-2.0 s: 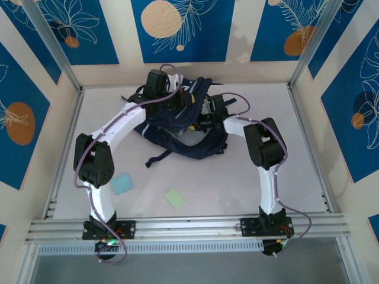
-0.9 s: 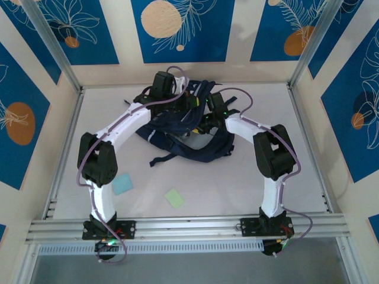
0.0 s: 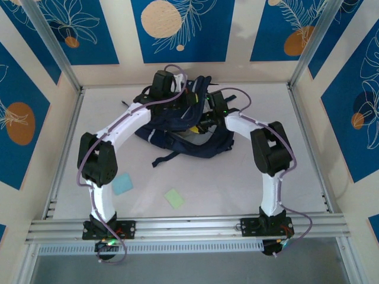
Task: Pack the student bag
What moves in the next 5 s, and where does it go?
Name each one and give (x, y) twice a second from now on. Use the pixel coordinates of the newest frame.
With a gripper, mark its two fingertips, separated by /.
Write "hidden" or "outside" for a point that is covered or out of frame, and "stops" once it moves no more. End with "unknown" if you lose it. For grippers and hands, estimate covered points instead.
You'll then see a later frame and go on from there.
navy blue backpack: (185, 119) (198, 128) (198, 128) (199, 128) (201, 125) (197, 122) (194, 120) (195, 120) (194, 120) (199, 118) (201, 119)
robot's left gripper: (198, 99)/(198, 99) (206, 108)/(210, 107) (172, 124)/(182, 120) (164, 143)/(173, 136) (170, 133)/(171, 132) (173, 135)/(173, 135) (174, 135)/(174, 134) (175, 135)/(175, 135) (171, 131)/(171, 131) (170, 119)/(170, 119) (167, 123)/(175, 114)
robot's right gripper: (179, 120)/(188, 128) (211, 136)/(226, 140) (235, 137)/(254, 138) (190, 151)/(204, 152) (185, 155)/(197, 156) (191, 143)/(206, 143) (184, 145)/(196, 144) (191, 144)/(194, 144) (198, 143)/(198, 143) (220, 147)/(221, 147) (200, 143)/(201, 143)

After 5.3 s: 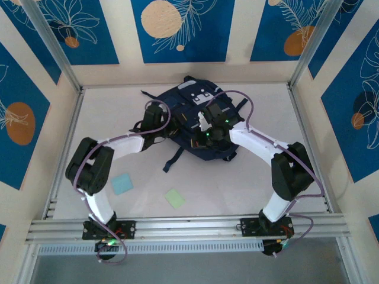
navy blue backpack: (198, 120) (197, 121) (196, 121) (195, 118) (193, 114) (193, 114) stops
robot's left gripper: (179, 126)/(185, 119) (179, 125)/(179, 125) (176, 124)/(177, 124) (166, 109)/(176, 102) (167, 128)/(174, 118) (171, 123)/(171, 123) (168, 125)/(169, 125) (170, 125)/(170, 125) (165, 126)/(165, 126) stops
robot's right gripper: (193, 145)/(194, 145) (214, 149)/(215, 149) (229, 137)/(229, 137) (194, 135)/(194, 135) (181, 131)/(181, 131) (198, 139)/(198, 139) (223, 127)/(224, 127) (224, 110)/(225, 109) (221, 102)/(233, 100) (199, 114)/(211, 114) (194, 125)/(205, 127)

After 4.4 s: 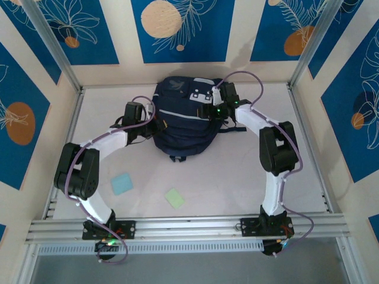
robot's left gripper: (166, 126)/(166, 126) (166, 125)/(166, 125) (160, 124)/(165, 122) (170, 131)/(179, 129) (188, 139)/(198, 138) (184, 137)/(195, 136) (188, 140)/(199, 137) (190, 138)/(202, 136) (187, 145)/(198, 142) (188, 140)/(189, 140) (183, 141)/(184, 141)
robot's right gripper: (200, 113)/(212, 113) (195, 122)/(206, 124) (205, 124)/(215, 126) (205, 119)/(208, 121) (207, 122)/(208, 122) (205, 124)/(206, 124) (205, 127)/(206, 127) (201, 128)/(202, 129) stops

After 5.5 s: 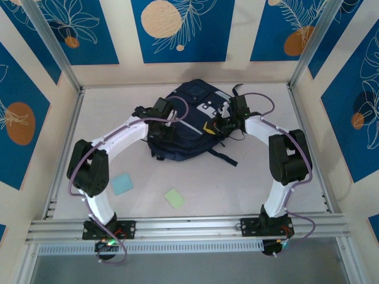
green sticky note pad: (175, 199) (175, 199) (175, 199) (175, 199) (175, 199) (175, 199) (175, 199) (175, 199) (175, 199) (176, 197) (193, 172)
robot's left gripper: (168, 136)/(168, 136) (187, 146)/(187, 146) (204, 140)/(204, 140) (202, 145)/(202, 145) (181, 145)/(181, 145) (152, 129)/(152, 129) (151, 126)/(168, 128) (133, 132)/(152, 126) (124, 137)/(142, 129) (126, 136)/(143, 128) (130, 134)/(147, 126)
robot's right gripper: (206, 128)/(206, 128) (216, 113)/(221, 119) (223, 122)/(231, 132) (217, 135)/(218, 137) (217, 133)/(218, 133) (220, 124)/(221, 124) (210, 121)/(220, 127) (174, 173)/(191, 165) (169, 203)/(182, 186) (171, 201)/(178, 192) (179, 173)/(187, 168)

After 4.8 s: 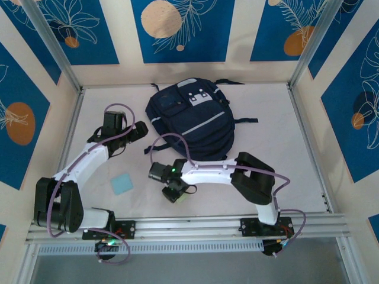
green sticky note pad: (178, 195) (216, 138) (233, 135) (251, 133) (246, 132) (217, 127) (205, 122) (201, 118) (199, 120) (199, 119) hidden
robot's left gripper: (126, 137)/(144, 128) (152, 123)/(167, 123) (196, 123)/(209, 133) (203, 128)/(211, 137) (204, 123)/(204, 124) (203, 116)/(203, 116) (203, 117)/(203, 117) (200, 117)/(200, 117) (199, 116)/(199, 116) (197, 114)/(198, 114) (149, 128)/(168, 127)
robot's right gripper: (173, 195)/(180, 188) (210, 135)/(220, 134) (245, 121)/(253, 127) (251, 126)/(257, 132) (247, 126)/(251, 131) (214, 120)/(220, 128) (204, 116)/(206, 119) (201, 115)/(202, 116) (197, 116)/(198, 119) (209, 116)/(217, 123) (220, 121)/(237, 130)

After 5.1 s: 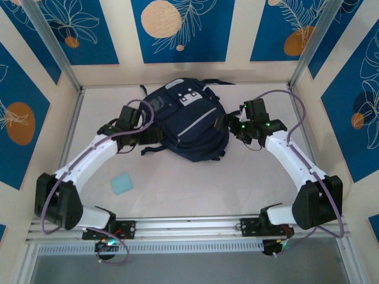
blue sticky note pad: (122, 184) (122, 184) (122, 184) (141, 169) (160, 154) (178, 141) (196, 135) (214, 130) (233, 133) (236, 134) (216, 129)
robot's left gripper: (137, 138)/(157, 136) (113, 182)/(134, 175) (115, 191)/(134, 184) (120, 182)/(131, 177) (138, 155)/(149, 152) (169, 146)/(180, 148) (174, 142)/(186, 146) (175, 130)/(191, 137) (195, 126)/(208, 135) (200, 129)/(200, 129) (198, 117)/(198, 118)
robot's right gripper: (218, 126)/(236, 134) (204, 135)/(221, 141) (202, 136)/(220, 142) (201, 135)/(219, 140) (192, 129)/(208, 134) (181, 123)/(190, 129) (185, 135)/(186, 136) (213, 125)/(213, 126) (249, 132)/(249, 133) (244, 132)/(245, 133) (220, 127)/(221, 128)

